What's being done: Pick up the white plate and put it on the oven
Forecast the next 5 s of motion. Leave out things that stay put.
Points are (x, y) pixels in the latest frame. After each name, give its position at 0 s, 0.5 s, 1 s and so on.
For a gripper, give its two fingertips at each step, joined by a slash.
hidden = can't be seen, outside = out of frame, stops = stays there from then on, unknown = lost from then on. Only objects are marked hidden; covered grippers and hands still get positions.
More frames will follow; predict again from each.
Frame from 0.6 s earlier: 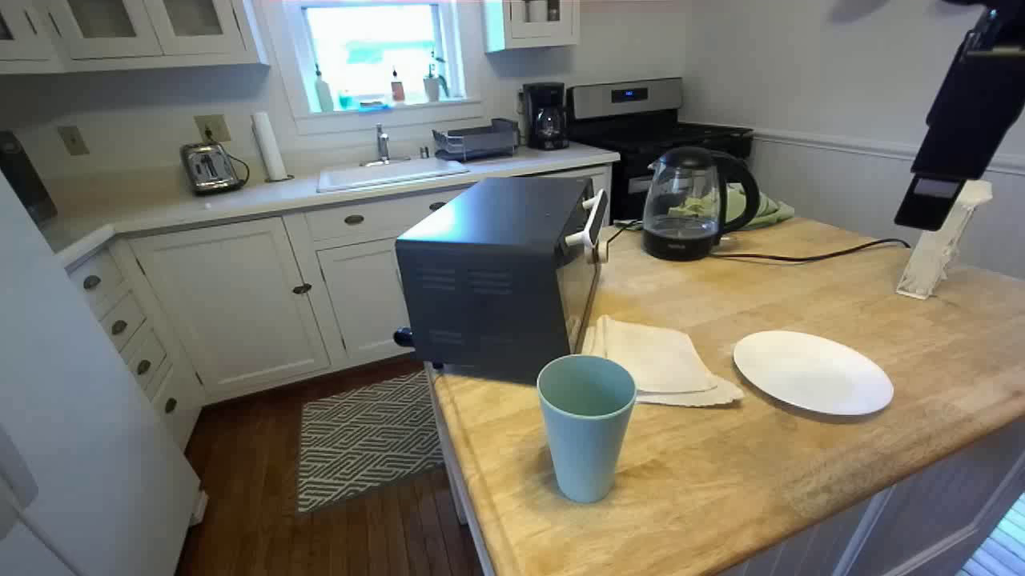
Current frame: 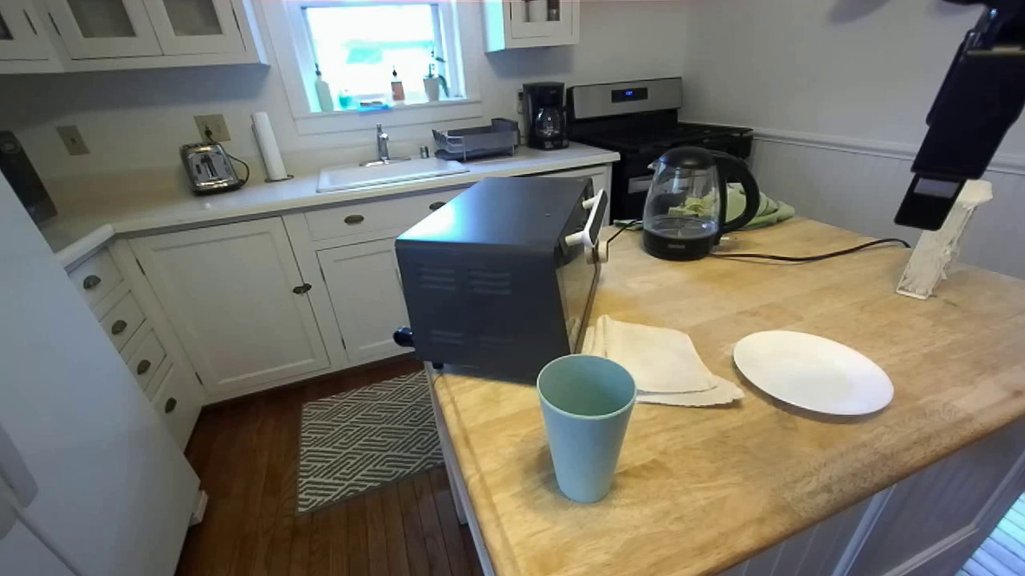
gripper: (941, 160)/(914, 217) (946, 171)/(914, 198) (936, 236)/(934, 239) (929, 268)/(927, 254) (922, 269)/(915, 252) (915, 294)/(896, 274) (874, 329)/(846, 304) (870, 331)/(841, 307) (863, 346)/(838, 325) (841, 359)/(825, 337) (832, 365)/(821, 348)

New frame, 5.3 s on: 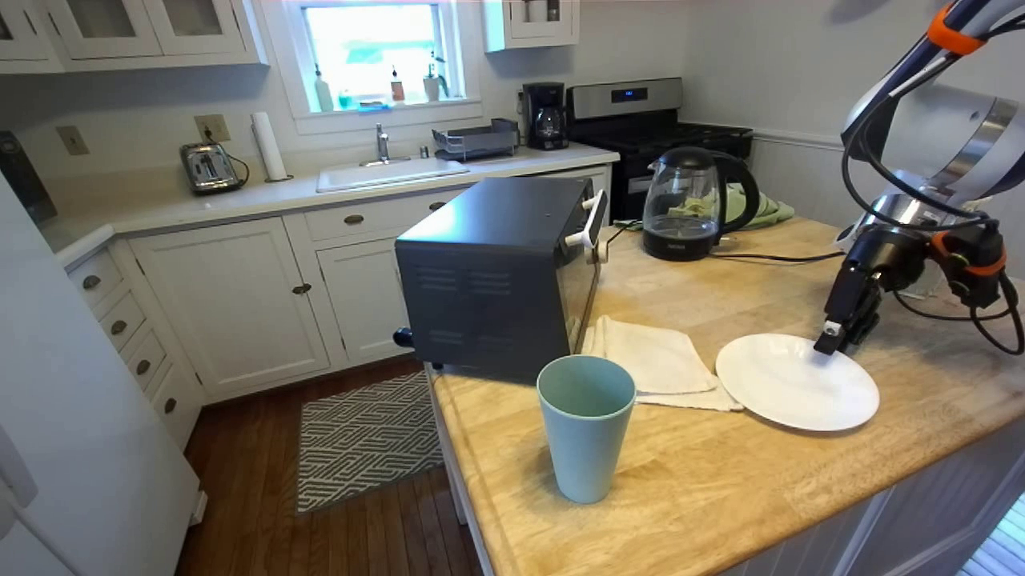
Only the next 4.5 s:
white plate: (798, 382) (803, 370) (831, 304) (720, 210) (611, 132) (538, 162) (530, 178) (525, 188) stops
gripper: (829, 364)/(824, 355) (837, 350)/(836, 348) (865, 294)/(865, 292) (814, 172)/(814, 169) (660, 136)/(659, 133) (586, 162)/(585, 159) (576, 180)/(574, 178) (572, 192)/(561, 176) (589, 200)/(559, 161) (612, 162)/(572, 118)

